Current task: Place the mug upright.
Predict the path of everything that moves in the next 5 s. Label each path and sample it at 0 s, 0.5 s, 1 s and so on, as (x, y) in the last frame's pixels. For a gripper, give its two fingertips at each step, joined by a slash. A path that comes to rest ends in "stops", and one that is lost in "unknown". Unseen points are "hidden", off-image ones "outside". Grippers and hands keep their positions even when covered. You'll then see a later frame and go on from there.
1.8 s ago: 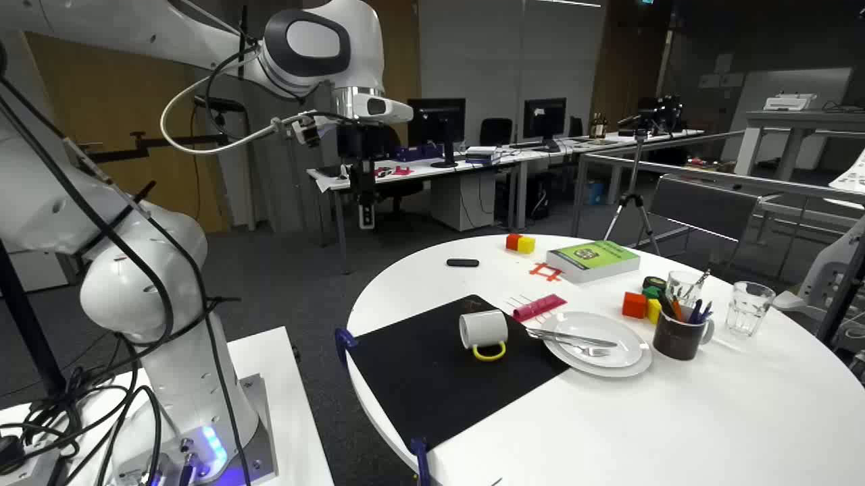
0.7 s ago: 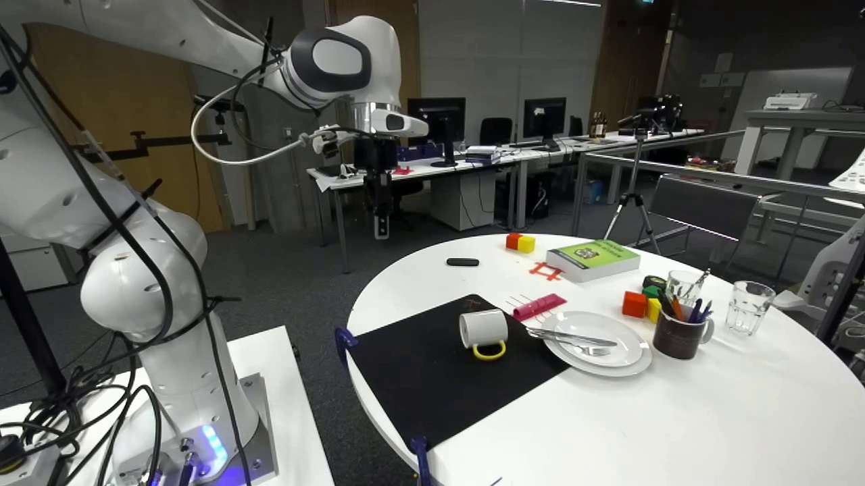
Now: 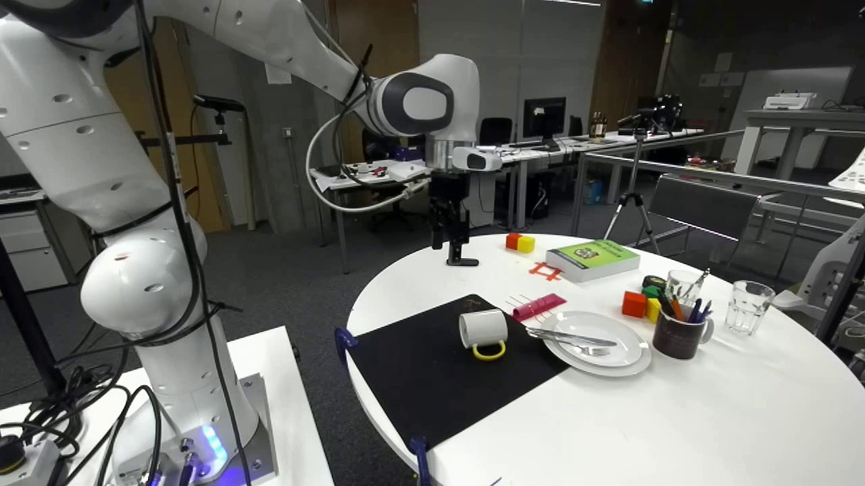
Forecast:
gripper: (455, 264)/(438, 250) (472, 276)/(454, 258) (474, 275)/(457, 256) (497, 293)/(476, 269) (502, 329)/(479, 300) (507, 337)/(483, 307) (502, 340)/(479, 310) (510, 350)/(486, 320) (523, 353)/(495, 324) (532, 355)/(499, 333) (533, 345)/(498, 330)

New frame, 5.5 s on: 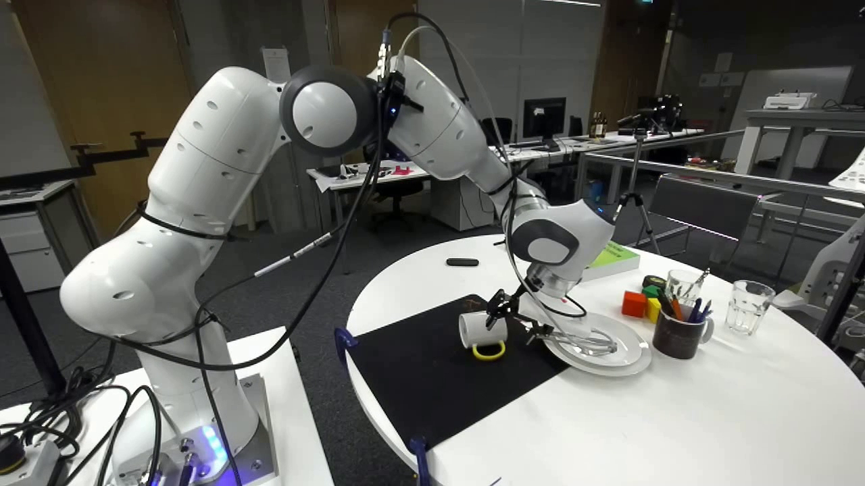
white mug with yellow handle: (482, 332) (482, 332) (482, 332) (482, 332) (482, 332) (482, 332) (482, 332) (482, 332) (478, 328) (476, 327) (484, 315)
gripper: (524, 343)/(489, 330) (523, 345)/(489, 333) (523, 350)/(490, 338) (520, 355)/(487, 343) (520, 356)/(488, 344) (518, 354)/(487, 342) (510, 351)/(481, 339) (505, 351)/(479, 340) (492, 349)/(481, 345) (492, 346)/(488, 344) (503, 331)/(498, 330)

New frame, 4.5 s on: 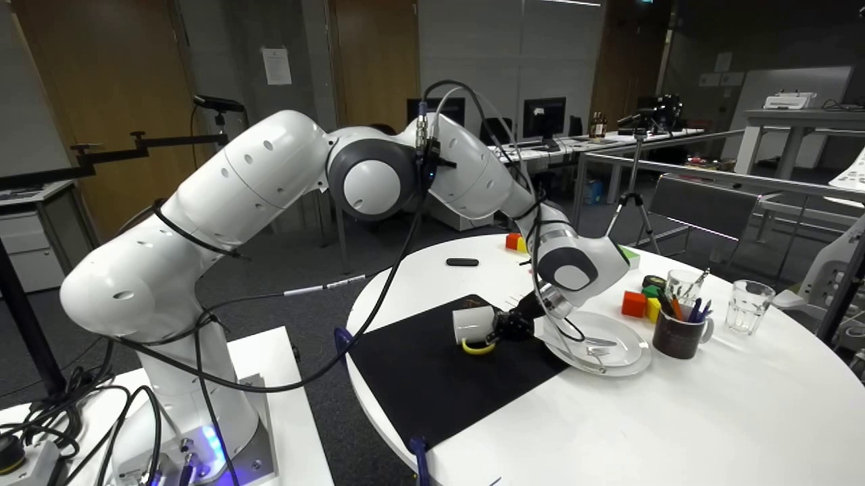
white mug with yellow handle: (476, 328) (483, 315) (487, 302) (480, 298) (469, 300) (465, 308) (463, 314) (467, 317) (469, 314) (474, 303) (466, 314)
gripper: (492, 346)/(487, 344) (502, 332)/(497, 331) (511, 313)/(506, 312) (502, 303)/(497, 303) (491, 308)/(485, 309) (481, 315)/(475, 316) (485, 315)/(479, 317) (489, 315)/(483, 318) (486, 311)/(481, 315) (493, 295)/(488, 300) (486, 301)/(481, 306)

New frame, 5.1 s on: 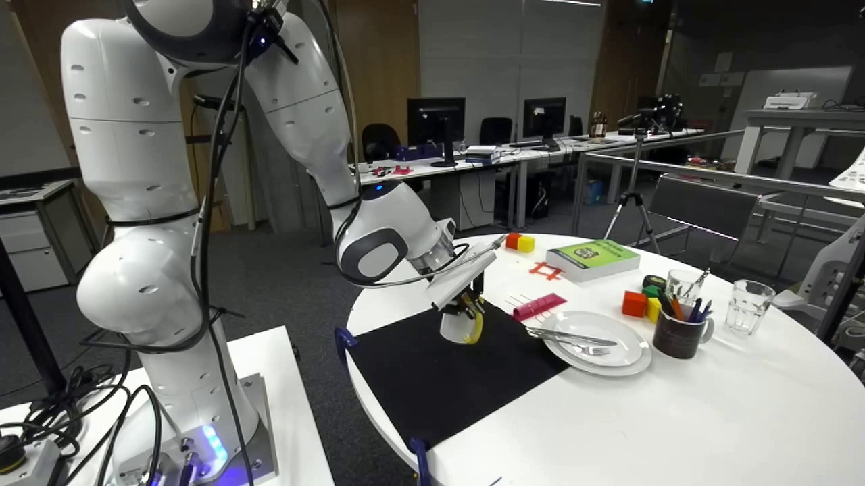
gripper: (481, 311)/(476, 315) (478, 316)/(472, 321) (477, 309)/(472, 313) (486, 309)/(481, 313) (484, 318)/(479, 322) (484, 318)/(479, 323) (488, 310)/(473, 326) (488, 306)/(463, 332) (481, 313)/(455, 339) (490, 310)/(463, 335) (506, 291)/(480, 318)

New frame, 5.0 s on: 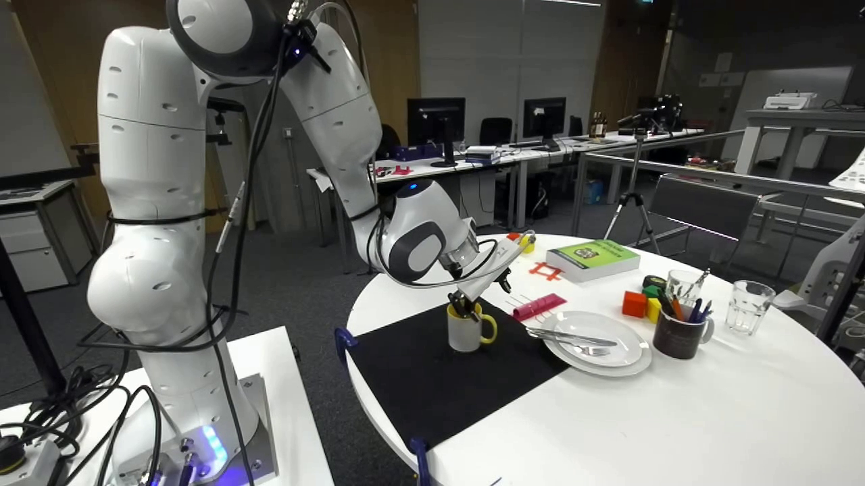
gripper: (506, 291)/(480, 318) (521, 275)/(498, 301) (526, 289)/(513, 303) (522, 300)/(522, 300) (513, 308)/(513, 308) (507, 315)/(507, 315) (500, 322)/(500, 322) (499, 329)/(499, 329) (497, 332)/(496, 332) (495, 336)/(495, 336) (493, 339)/(493, 339)

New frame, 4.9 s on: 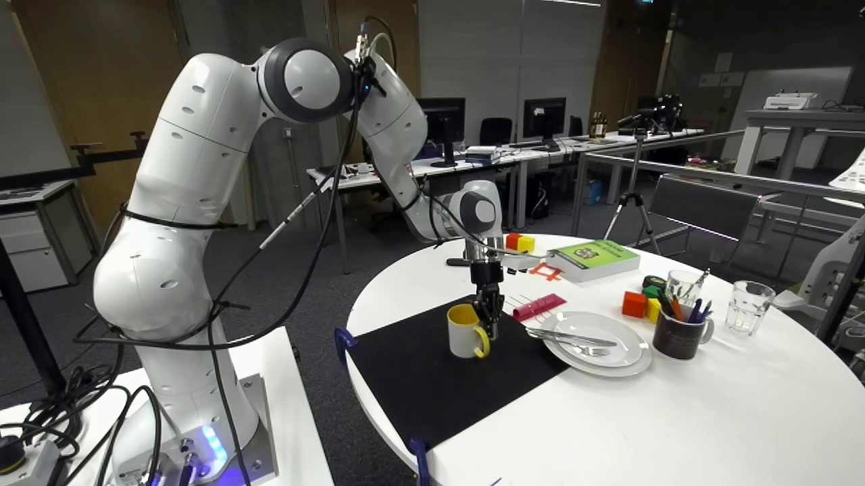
gripper: (493, 338)/(493, 339) (498, 338)/(498, 338) (513, 324)/(513, 324) (523, 297)/(523, 298) (506, 271)/(506, 271) (489, 242)/(489, 242) (483, 223)/(482, 224) (479, 226)/(471, 227) (471, 294)/(441, 295) stops

